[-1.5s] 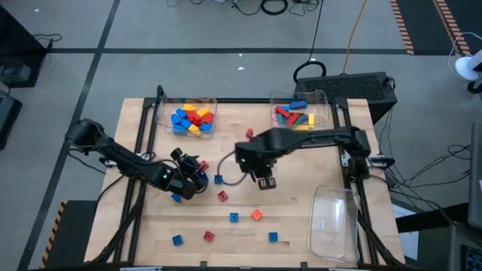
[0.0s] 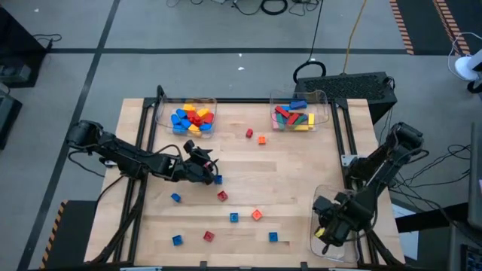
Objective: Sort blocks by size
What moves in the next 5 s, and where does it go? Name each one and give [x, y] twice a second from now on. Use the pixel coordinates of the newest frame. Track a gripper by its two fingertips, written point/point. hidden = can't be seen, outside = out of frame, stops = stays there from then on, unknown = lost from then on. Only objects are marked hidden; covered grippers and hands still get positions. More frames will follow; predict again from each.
red block: [249, 133] [249, 133] [249, 133] [249, 133] [249, 132] [249, 131] [249, 130] [248, 130] [248, 128] [255, 143] [265, 166]
robot's left gripper: [213, 151]/[219, 159] [214, 152]/[220, 160] [227, 135]/[231, 144] [242, 126]/[247, 134] [250, 132]/[254, 139] [249, 129]/[254, 136] [248, 125]/[254, 132] [247, 127]/[252, 134] [248, 128]/[250, 130] [253, 140]/[255, 143] [264, 164]/[264, 168]
robot's right gripper: [323, 223]/[326, 219] [319, 224]/[330, 214] [296, 202]/[305, 190] [290, 193]/[300, 181] [289, 192]/[299, 180] [289, 192]/[299, 179] [289, 190]/[300, 178] [289, 190]/[300, 178] [289, 190]/[299, 177] [283, 186]/[294, 174] [276, 192]/[282, 176]

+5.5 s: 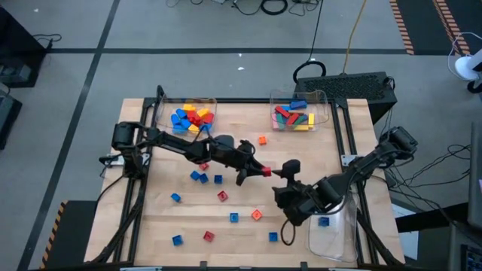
red block: [267, 172] [267, 174] [268, 176] [272, 179] [288, 188] hidden [315, 221] stops
robot's left gripper: [265, 171]/[265, 174] [267, 173]/[266, 176] [267, 174]/[266, 177] [267, 172]/[267, 177] [267, 168]/[265, 177] [262, 148]/[264, 158] [260, 137]/[263, 147] [257, 126]/[261, 139] [259, 130]/[264, 143] [262, 134]/[265, 147] [262, 140]/[264, 148]
robot's right gripper: [273, 186]/[273, 172] [269, 181]/[269, 167] [267, 181]/[266, 172] [268, 180]/[268, 174] [293, 196]/[293, 189] [321, 214]/[323, 207] [324, 226]/[329, 216] [317, 225]/[323, 214] [316, 230]/[321, 218] stops

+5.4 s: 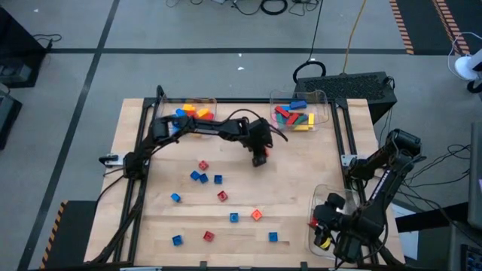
orange block: [264, 152] [271, 184] [276, 198] [278, 199] hidden hidden [282, 204] [306, 212] [325, 220] [325, 217] [322, 210]
robot's left gripper: [265, 150]/[266, 155] [275, 187]/[273, 192] [281, 199]/[278, 204] [281, 199]/[279, 204] [282, 199]/[279, 205] [286, 197]/[283, 202] [286, 194]/[283, 202] [280, 186]/[278, 194] [268, 183]/[266, 193] [240, 172]/[241, 182] [217, 170]/[219, 179]
robot's right gripper: [308, 224]/[313, 211] [287, 198]/[289, 185] [279, 203]/[278, 191] [277, 200]/[277, 192] [277, 202]/[277, 194] [276, 201]/[276, 198] [277, 202]/[277, 199] [302, 212]/[303, 208] [322, 219]/[323, 216] [319, 217]/[324, 209] [312, 210]/[317, 202]

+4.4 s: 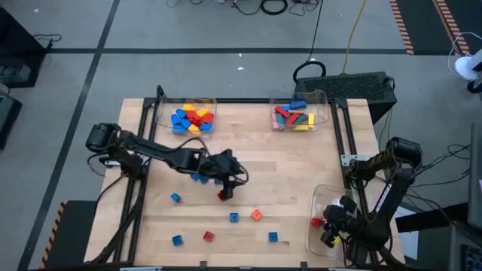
orange block: [325, 218] [323, 211] [322, 209] [322, 209] [322, 209] [322, 208] [322, 208] [323, 208] [323, 208] hidden hidden
blue block: [218, 179] [218, 179] [218, 179] [220, 179] [221, 179] hidden [239, 185] [248, 187] [249, 188] [262, 193] [275, 198]
robot's left gripper: [245, 174]/[245, 184] [222, 172]/[224, 181] [212, 171]/[213, 180] [218, 175]/[219, 184] [219, 174]/[221, 187] [223, 178]/[224, 184] [243, 185]/[242, 191] [252, 186]/[251, 192] [255, 187]/[253, 193] [256, 187]/[254, 193] [245, 176]/[243, 191]
robot's right gripper: [319, 218]/[323, 212] [314, 210]/[319, 202] [308, 210]/[313, 202] [307, 211]/[312, 203] [306, 212]/[311, 204] [300, 211]/[304, 202] [272, 206]/[272, 197] [256, 195]/[254, 187] [253, 193]/[250, 186] [251, 191]/[249, 187] [269, 197]/[268, 193]

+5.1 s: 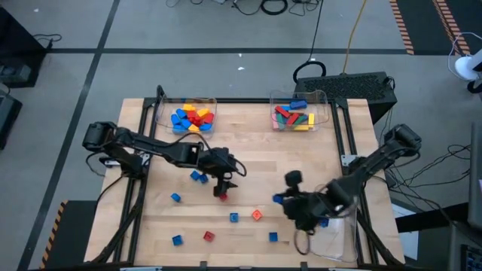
blue block: [278, 199] [310, 208] hidden hidden hidden hidden [339, 212] hidden [339, 212] stops
red block: hidden hidden hidden hidden hidden hidden hidden [231, 184] [238, 191] [244, 196] [250, 197]
robot's left gripper: [238, 171]/[238, 187] [211, 160]/[216, 174] [205, 159]/[211, 172] [203, 159]/[210, 172] [197, 157]/[206, 169] [197, 158]/[205, 169] [210, 165]/[213, 170] [231, 183]/[231, 188] [240, 190]/[239, 196] [245, 194]/[244, 200] [246, 193]/[244, 201]
robot's right gripper: [278, 200]/[277, 196] [310, 211]/[310, 206] [326, 219]/[327, 215] [323, 220]/[327, 211] [313, 216]/[317, 208] [311, 217]/[314, 209] [295, 214]/[297, 205] [263, 201]/[264, 192] [244, 200]/[242, 189] [242, 199]/[239, 191] [242, 196]/[241, 193]

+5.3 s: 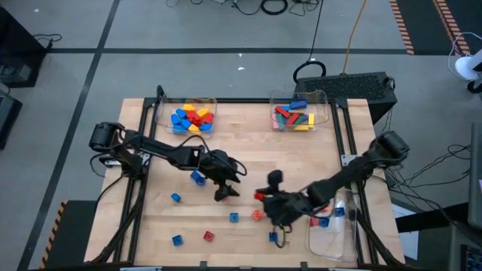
red block: [259, 196] [304, 211] hidden hidden [315, 214] [314, 214] [312, 214] [312, 214] hidden hidden hidden
blue block: [195, 175] hidden hidden hidden hidden hidden hidden hidden hidden [229, 202] [243, 207]
robot's left gripper: [240, 183]/[239, 196] [215, 165]/[218, 180] [202, 166]/[207, 180] [195, 163]/[202, 177] [191, 165]/[193, 180] [194, 174]/[189, 188] [189, 177]/[187, 192] [191, 184]/[190, 194] [201, 193]/[200, 199] [226, 197]/[224, 204] [246, 207]/[243, 214]
robot's right gripper: [256, 195]/[256, 192] [302, 212]/[303, 208] [319, 219]/[321, 213] [316, 217]/[323, 206] [312, 216]/[318, 205] [310, 217]/[316, 207] [308, 217]/[314, 207] [308, 218]/[314, 208] [292, 224]/[295, 211] [262, 215]/[261, 202] [255, 214]/[252, 203]

